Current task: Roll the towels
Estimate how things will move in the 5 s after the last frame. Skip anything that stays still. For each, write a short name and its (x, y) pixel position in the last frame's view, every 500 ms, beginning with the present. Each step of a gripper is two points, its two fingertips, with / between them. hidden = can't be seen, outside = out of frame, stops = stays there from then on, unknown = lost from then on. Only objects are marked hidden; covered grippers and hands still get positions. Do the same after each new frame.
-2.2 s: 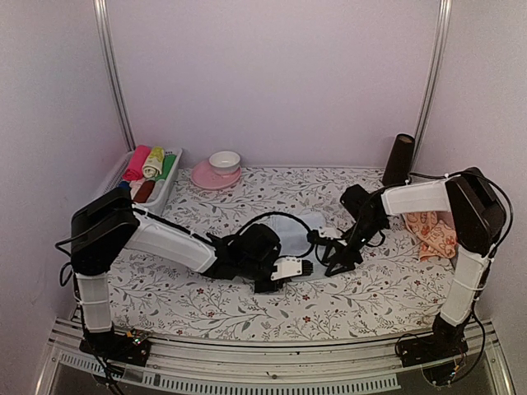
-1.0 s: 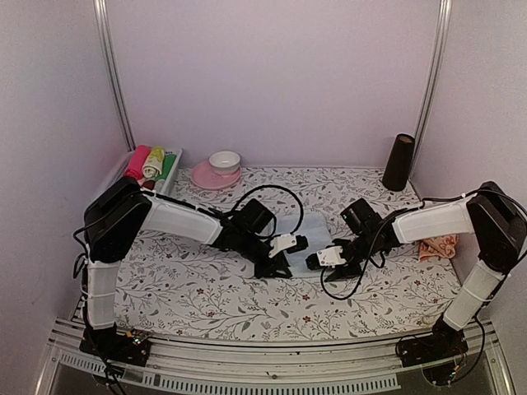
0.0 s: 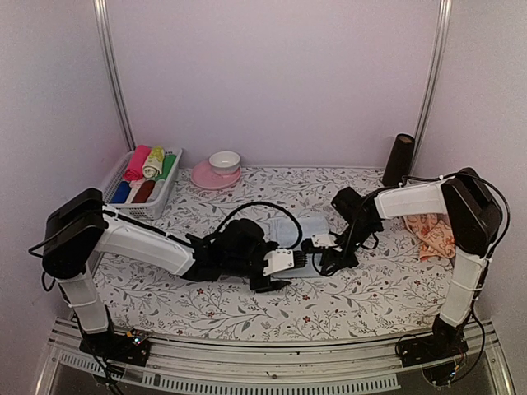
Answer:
robot's left gripper: (287, 258)/(290, 284) (293, 267)/(293, 288) (293, 274)/(294, 283) (295, 278)/(295, 281) (295, 271)/(296, 274) (294, 270)/(294, 272) (293, 267)/(294, 274) (281, 242)/(286, 263) (292, 262)/(293, 290) (292, 266)/(292, 288) (291, 272)/(292, 286)
robot's right gripper: (322, 273)/(321, 270) (325, 277)/(324, 275) (325, 277)/(324, 275) (333, 275)/(329, 262) (338, 269)/(333, 250) (332, 279)/(326, 263) (328, 274)/(325, 263) (324, 270)/(323, 265) (324, 273)/(323, 269) (327, 278)/(325, 275) (327, 278)/(326, 275)

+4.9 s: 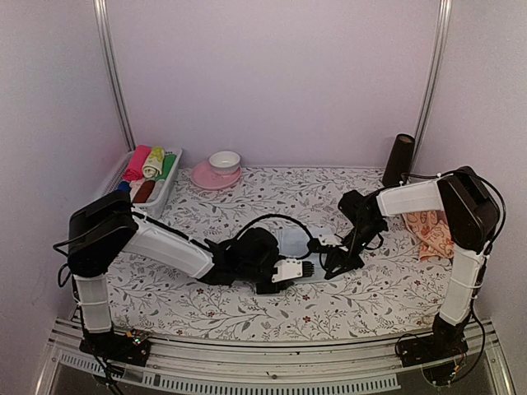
robot's left gripper: (292, 271)/(292, 285) (294, 274)/(294, 281) (299, 270)/(300, 274) (297, 267)/(298, 271) (296, 265)/(298, 273) (283, 248)/(288, 269) (298, 261)/(299, 286) (298, 270)/(298, 293) (299, 276)/(299, 284) (297, 272)/(298, 278) (297, 270)/(298, 275)
robot's right gripper: (327, 278)/(326, 275) (328, 278)/(326, 273) (340, 270)/(335, 251) (336, 274)/(330, 256) (331, 272)/(329, 262) (328, 271)/(326, 266) (328, 279)/(326, 275) (328, 279)/(326, 276) (330, 279)/(327, 272) (341, 272)/(335, 253) (333, 278)/(327, 261)

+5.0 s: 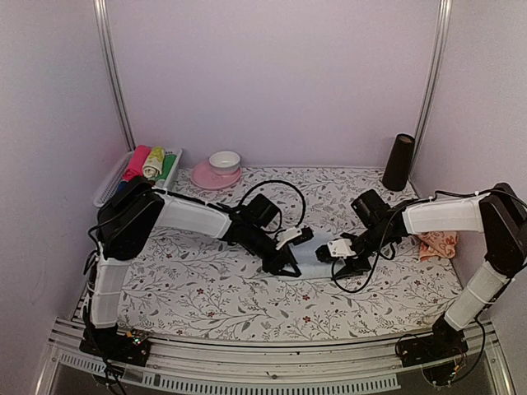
light blue towel: (309, 258) (308, 258) (306, 262) (304, 265) (305, 262) (306, 259) (305, 257) (302, 255) (301, 256) (301, 258) (303, 270)
robot's left gripper: (297, 270)/(298, 275) (294, 265)/(297, 277) (292, 247)/(295, 273) (298, 270)/(298, 291) (298, 274)/(299, 285) (298, 271)/(299, 276) (293, 263)/(294, 267) (293, 263)/(294, 267) (288, 258)/(292, 268) (279, 241)/(284, 267) (292, 267)/(293, 293)
robot's right gripper: (333, 279)/(326, 262) (327, 271)/(326, 268) (323, 277)/(322, 274) (326, 279)/(325, 277) (327, 279)/(325, 276) (340, 273)/(334, 255) (331, 273)/(325, 253) (323, 277)/(318, 259) (317, 264)/(316, 258) (318, 269)/(317, 264) (320, 276)/(319, 273)

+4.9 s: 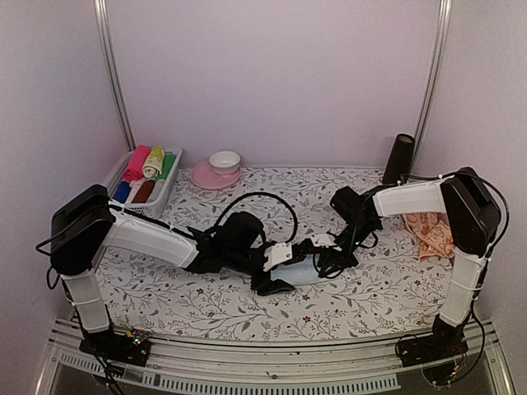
light blue towel: (303, 270) (305, 270) (308, 266) (310, 262) (306, 262) stops
robot's left gripper: (292, 264)/(294, 290) (293, 271)/(295, 290) (297, 273)/(298, 282) (298, 268)/(300, 274) (296, 267)/(299, 274) (286, 250)/(297, 262) (288, 249)/(301, 261) (289, 252)/(301, 261) (283, 247)/(299, 259) (289, 254)/(301, 263) (294, 260)/(300, 264)
robot's right gripper: (320, 276)/(318, 273) (321, 277)/(319, 274) (332, 276)/(327, 264) (333, 274)/(327, 254) (323, 272)/(320, 259) (319, 265)/(318, 259) stops

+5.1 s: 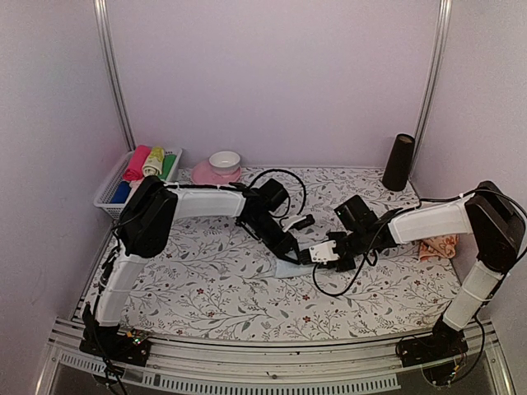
light blue towel: (305, 263) (305, 260) (252, 221) (180, 169) (136, 174) (135, 179) (134, 182) (132, 184) stops
robot's left gripper: (295, 260)/(300, 264) (294, 260)/(295, 262) (251, 219)/(253, 219) (158, 168)/(159, 167) (131, 183)/(132, 181) (129, 185)/(131, 183) (127, 190)/(129, 188) (122, 196)/(128, 190) (108, 186)/(119, 178) (131, 171)/(141, 167) (136, 181)/(146, 179)
robot's right gripper: (320, 266)/(318, 258) (331, 259)/(328, 238) (340, 237)/(342, 213) (339, 237)/(342, 213) (332, 244)/(333, 219) (328, 250)/(327, 224) (328, 253)/(327, 227) (326, 255)/(325, 229) stops

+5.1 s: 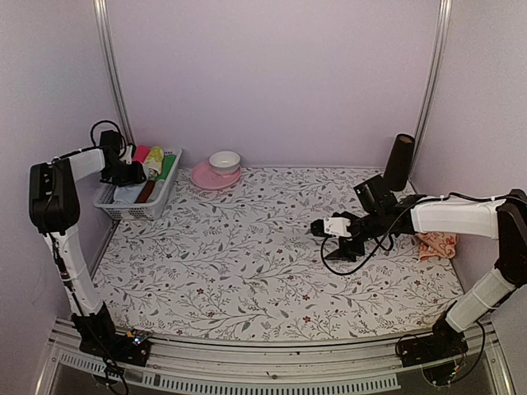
robot's left gripper: (135, 182)/(146, 180) (132, 185)/(145, 184) (128, 187)/(142, 187) (127, 189)/(139, 189) (130, 189)/(135, 189) (128, 188)/(134, 186) (129, 191)/(138, 186) (126, 181)/(139, 176) (128, 163)/(137, 160) (134, 176)/(143, 172) (126, 162)/(143, 155)

